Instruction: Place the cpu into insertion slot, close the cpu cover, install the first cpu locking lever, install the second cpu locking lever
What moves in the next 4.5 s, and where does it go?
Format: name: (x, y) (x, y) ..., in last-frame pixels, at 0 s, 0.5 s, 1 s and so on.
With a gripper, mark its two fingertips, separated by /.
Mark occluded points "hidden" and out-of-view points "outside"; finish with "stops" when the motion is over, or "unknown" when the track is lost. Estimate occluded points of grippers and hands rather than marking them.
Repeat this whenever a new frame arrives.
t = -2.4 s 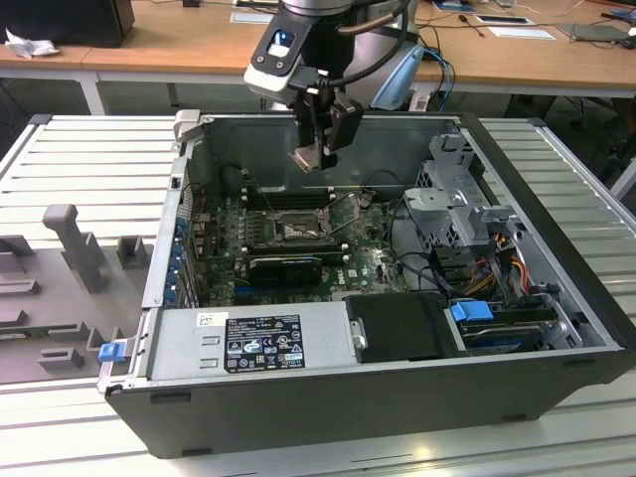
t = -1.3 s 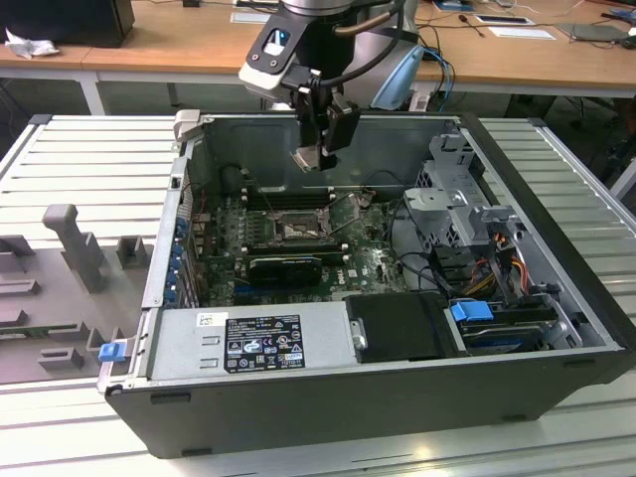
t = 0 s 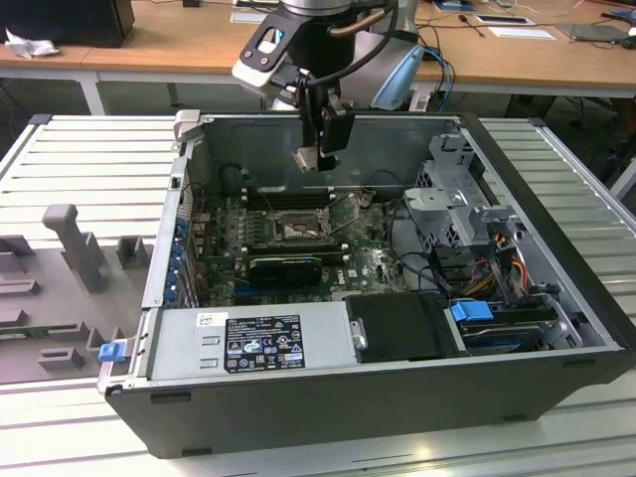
silver CPU chip: (314, 156) (314, 158) (314, 160) (313, 164) (312, 170) (311, 176) (311, 184) (310, 191) (310, 196) (309, 201)
gripper: (324, 170)/(313, 150) (324, 172)/(314, 151) (323, 174)/(314, 154) (321, 179)/(313, 158) (318, 185)/(312, 164) (317, 191)/(311, 171) (317, 198)/(311, 177) (315, 203)/(312, 182) (314, 211)/(311, 190) (313, 215)/(310, 194)

